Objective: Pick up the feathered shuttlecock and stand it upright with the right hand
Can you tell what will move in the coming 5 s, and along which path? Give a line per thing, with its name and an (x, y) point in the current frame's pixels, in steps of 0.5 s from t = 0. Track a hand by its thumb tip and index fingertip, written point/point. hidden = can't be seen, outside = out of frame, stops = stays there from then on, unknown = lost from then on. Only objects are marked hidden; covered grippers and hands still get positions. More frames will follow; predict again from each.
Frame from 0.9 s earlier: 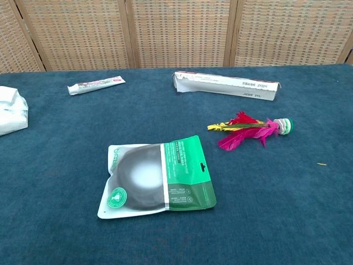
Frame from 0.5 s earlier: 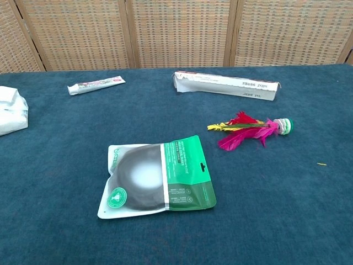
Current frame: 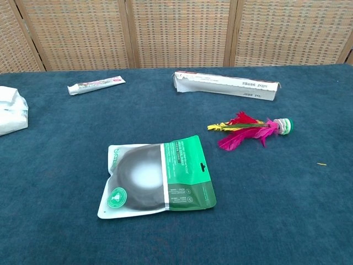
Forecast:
right robot hand: outside outside (312, 127)/(297, 79) (242, 137)/(233, 104) (226, 135)/(222, 108) (227, 132)/(225, 114) (227, 131)/(227, 118) (229, 131)/(229, 120) (235, 128)/(233, 121) (239, 124)/(237, 118) (240, 121)/(239, 116)

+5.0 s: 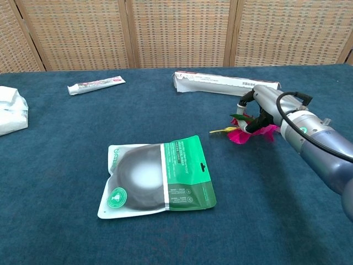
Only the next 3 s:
colorful feathered shuttlecock: (254, 128) (249, 114) (250, 99) (253, 91) (247, 88) stops
right robot hand: (240, 121)/(239, 116) (239, 104)/(240, 98) (253, 85)/(253, 78) (270, 76)/(271, 71) (270, 73)/(267, 64) (288, 49)/(299, 11) outside

